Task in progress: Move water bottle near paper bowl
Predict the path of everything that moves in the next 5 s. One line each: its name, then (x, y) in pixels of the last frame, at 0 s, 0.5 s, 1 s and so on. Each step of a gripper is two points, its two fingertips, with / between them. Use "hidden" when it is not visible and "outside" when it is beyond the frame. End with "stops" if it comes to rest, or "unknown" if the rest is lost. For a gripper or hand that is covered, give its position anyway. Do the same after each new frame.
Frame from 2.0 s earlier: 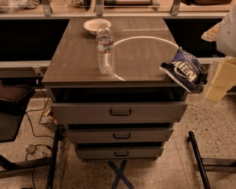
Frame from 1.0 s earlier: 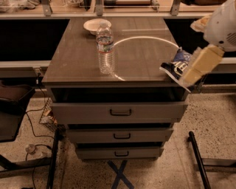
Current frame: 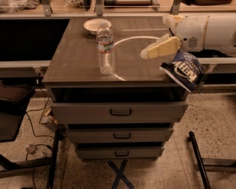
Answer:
clear plastic water bottle: (105, 49) (105, 49) (105, 49) (105, 49) (105, 49) (105, 48) (105, 46) (103, 46) (103, 47) (114, 33) (121, 22)
robot gripper with yellow fingers: (142, 55)/(164, 18) (133, 55)/(155, 21) (121, 58)/(144, 28) (111, 60)/(134, 33) (103, 56)/(123, 34) (97, 50)/(113, 33) (96, 44)/(106, 34) (95, 44)/(105, 34) (94, 45)/(104, 35) (105, 30)/(115, 21) (113, 19)/(123, 12)

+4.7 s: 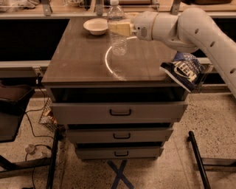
clear plastic water bottle: (117, 28) (123, 19) (128, 10) (131, 4) (131, 5) (131, 8) (130, 10) (129, 13) (126, 16) (125, 18) (124, 18)
robot gripper with yellow fingers: (108, 25)/(119, 16) (115, 16)/(125, 10) (121, 6)/(131, 4) (125, 0)/(134, 0) (125, 0)/(134, 0) (124, 1)/(134, 0) (124, 3)/(133, 0) (122, 6)/(131, 1) (119, 9)/(129, 4) (118, 11)/(128, 6) (117, 12)/(128, 7)

